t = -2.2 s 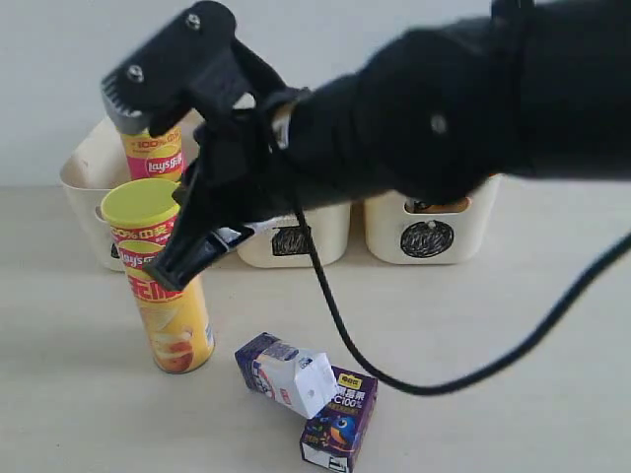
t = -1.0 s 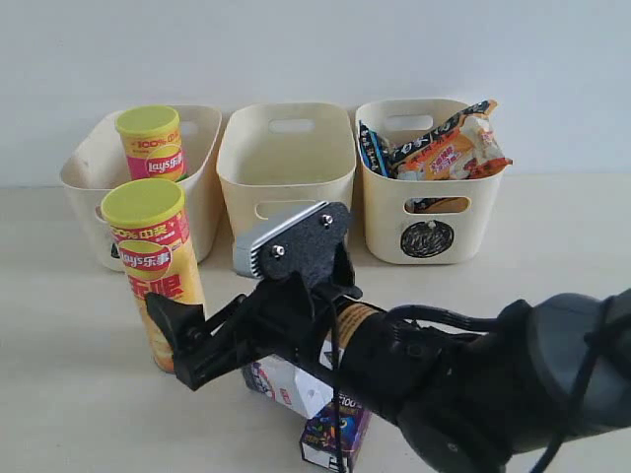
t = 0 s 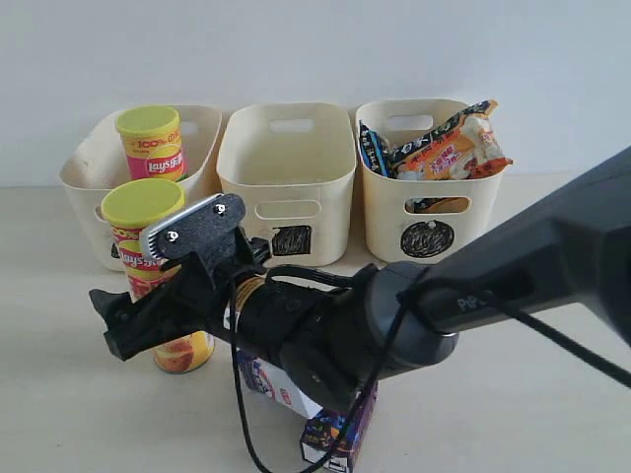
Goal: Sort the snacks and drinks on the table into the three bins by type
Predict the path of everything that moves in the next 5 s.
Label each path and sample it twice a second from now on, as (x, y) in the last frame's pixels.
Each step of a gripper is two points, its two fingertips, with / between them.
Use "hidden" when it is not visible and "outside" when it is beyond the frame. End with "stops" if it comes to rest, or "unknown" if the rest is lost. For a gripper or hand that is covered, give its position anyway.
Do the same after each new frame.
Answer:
yellow Lay's chip can: (161, 275) (147, 257) (108, 149) (60, 84) (76, 83) (92, 83) (99, 105) (99, 142) (100, 179) stops
robot's right gripper: (101, 296)/(187, 246) (119, 288)/(173, 257) (64, 138)/(134, 115) (3, 62)/(74, 39) (58, 61)/(116, 43) (67, 79)/(121, 57) (63, 81)/(125, 56) (79, 65)/(115, 50) (134, 97)/(134, 97) (122, 150)/(123, 150) (243, 188)/(243, 188)

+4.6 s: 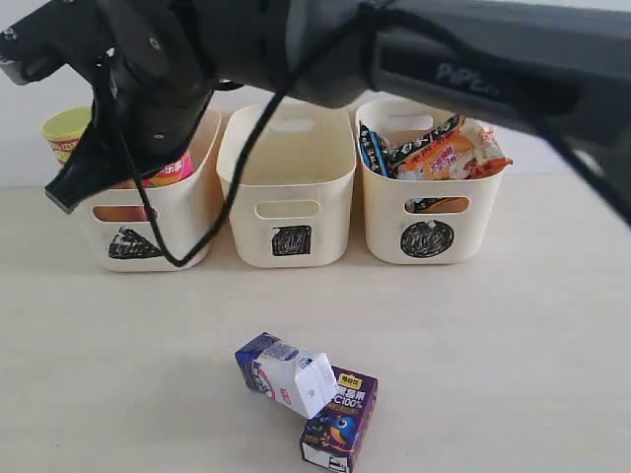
robot's right gripper: (135, 162)/(135, 162) (300, 189)/(300, 189) (589, 116)/(589, 116) outside outside outside outside outside outside stops

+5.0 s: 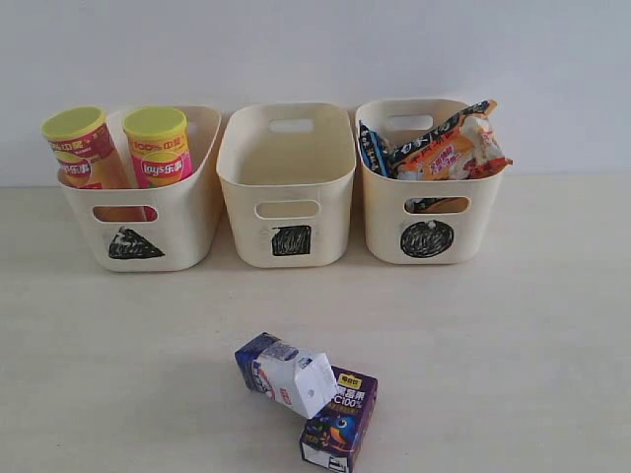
blue and white milk carton: (286, 374) (286, 374) (286, 374) (286, 374) (286, 374) (286, 374) (286, 374) (286, 374) (286, 374) (280, 372) (287, 298)
robot's left gripper: outside outside outside outside (164, 241)/(166, 245) (208, 305)/(210, 320) (248, 301)/(228, 389) (283, 318)/(261, 397) (307, 347)/(283, 425) (300, 362)/(282, 410) (295, 315)/(280, 361)

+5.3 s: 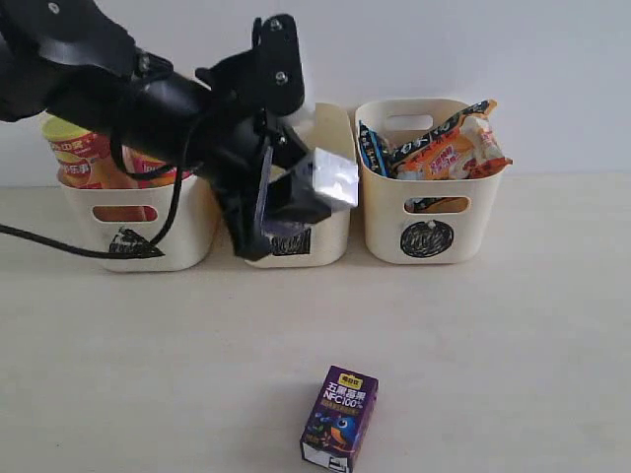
blue and white milk carton: (308, 191) (308, 121) (284, 199) (273, 212) (273, 212) hidden hidden hidden hidden hidden hidden
purple juice carton: (339, 420) (339, 420) (339, 420) (339, 420) (339, 420) (339, 420) (339, 420) (339, 420) (339, 420) (332, 408) (313, 288)
robot's left gripper: (315, 174)/(323, 223) (297, 76)/(322, 113) (289, 95)/(329, 147) (328, 69)/(334, 77) (302, 183)/(304, 186) (301, 265)/(303, 268) (306, 332)/(330, 355) (289, 366)/(374, 433) (295, 367)/(373, 429) (312, 389)/(354, 421) (325, 299)/(360, 334)

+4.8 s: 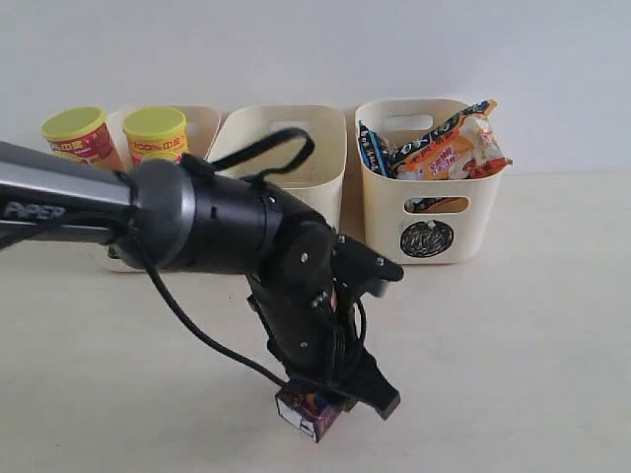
purple juice carton: (320, 390) (302, 134) (301, 126) (297, 179) (291, 203) stops
robot's left gripper: (317, 371)/(353, 402) (300, 112)/(339, 137) (295, 94)/(330, 115) (287, 97)/(342, 132) (289, 97)/(325, 123) (252, 137)/(256, 140) (192, 170)/(195, 173) (114, 228)/(119, 230) (65, 282)/(70, 285) outside outside

